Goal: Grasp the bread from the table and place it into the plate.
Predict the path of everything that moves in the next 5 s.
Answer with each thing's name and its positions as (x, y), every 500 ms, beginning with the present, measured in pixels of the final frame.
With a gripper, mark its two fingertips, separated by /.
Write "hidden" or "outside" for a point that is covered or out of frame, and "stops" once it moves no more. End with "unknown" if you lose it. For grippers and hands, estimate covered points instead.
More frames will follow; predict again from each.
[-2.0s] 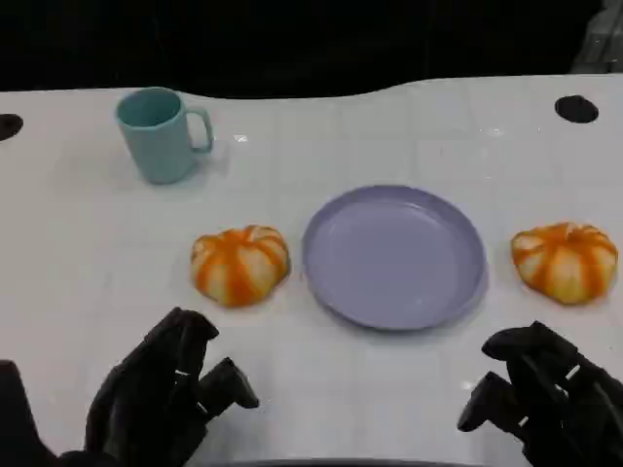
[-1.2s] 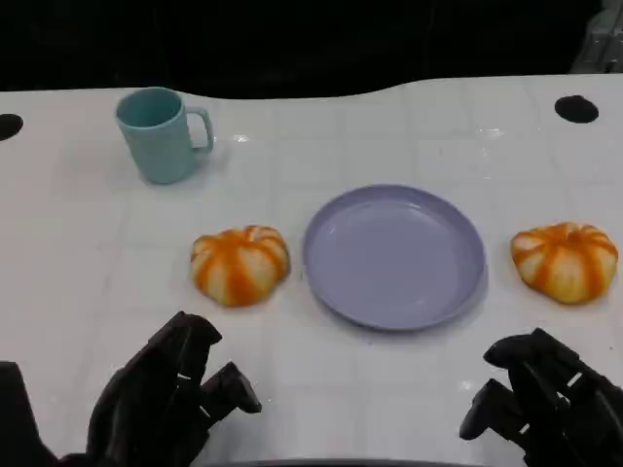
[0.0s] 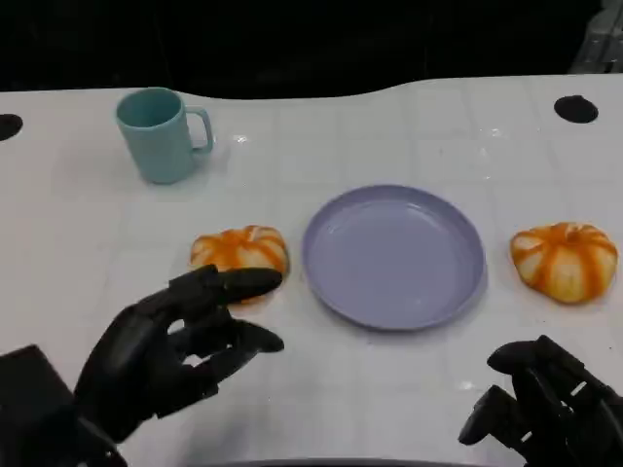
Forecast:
orange striped bread roll: (239, 266) (239, 266) (239, 266) (239, 266) (239, 266) (239, 266) (239, 266) (239, 266) (239, 266) (235, 251) (253, 200)
left gripper: (279, 345)/(278, 278) (261, 340)/(282, 218) (244, 315)/(289, 198) (243, 305)/(278, 204) (241, 295)/(267, 209) (241, 297)/(269, 213) (241, 300)/(271, 217) (243, 299)/(274, 224) (243, 295)/(274, 232) (239, 283)/(271, 230) (255, 236)/(282, 183)
right gripper: (463, 440)/(491, 362) (463, 438)/(490, 360) (464, 437)/(491, 359) (465, 440)/(493, 361) (466, 443)/(494, 363) (468, 445)/(496, 365) (469, 448)/(497, 367) (470, 449)/(499, 367) (470, 452)/(500, 370) (471, 449)/(503, 369) (470, 447)/(503, 368)

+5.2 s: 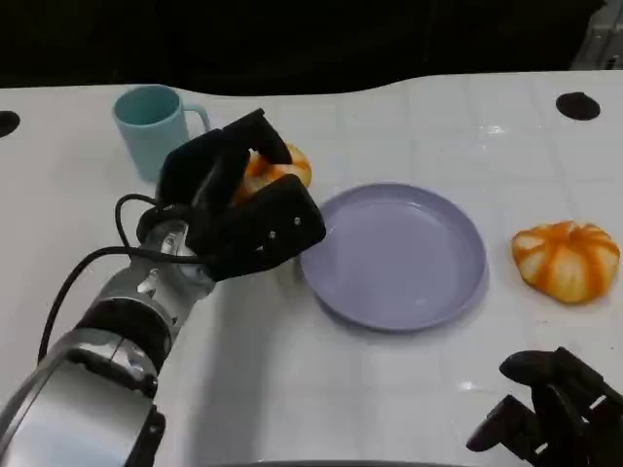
orange striped bread roll: (262, 177) (334, 172) (386, 186) (393, 230) (384, 259) (382, 268) (380, 277) stops
left gripper: (263, 214)/(287, 161) (329, 213)/(360, 158) (374, 227)/(413, 177) (379, 263)/(424, 219) (379, 272)/(420, 219) (394, 243)/(422, 178) (409, 214)/(424, 137) (370, 189)/(383, 138) (335, 264)/(318, 196) (291, 354)/(255, 287) (279, 383)/(243, 316)

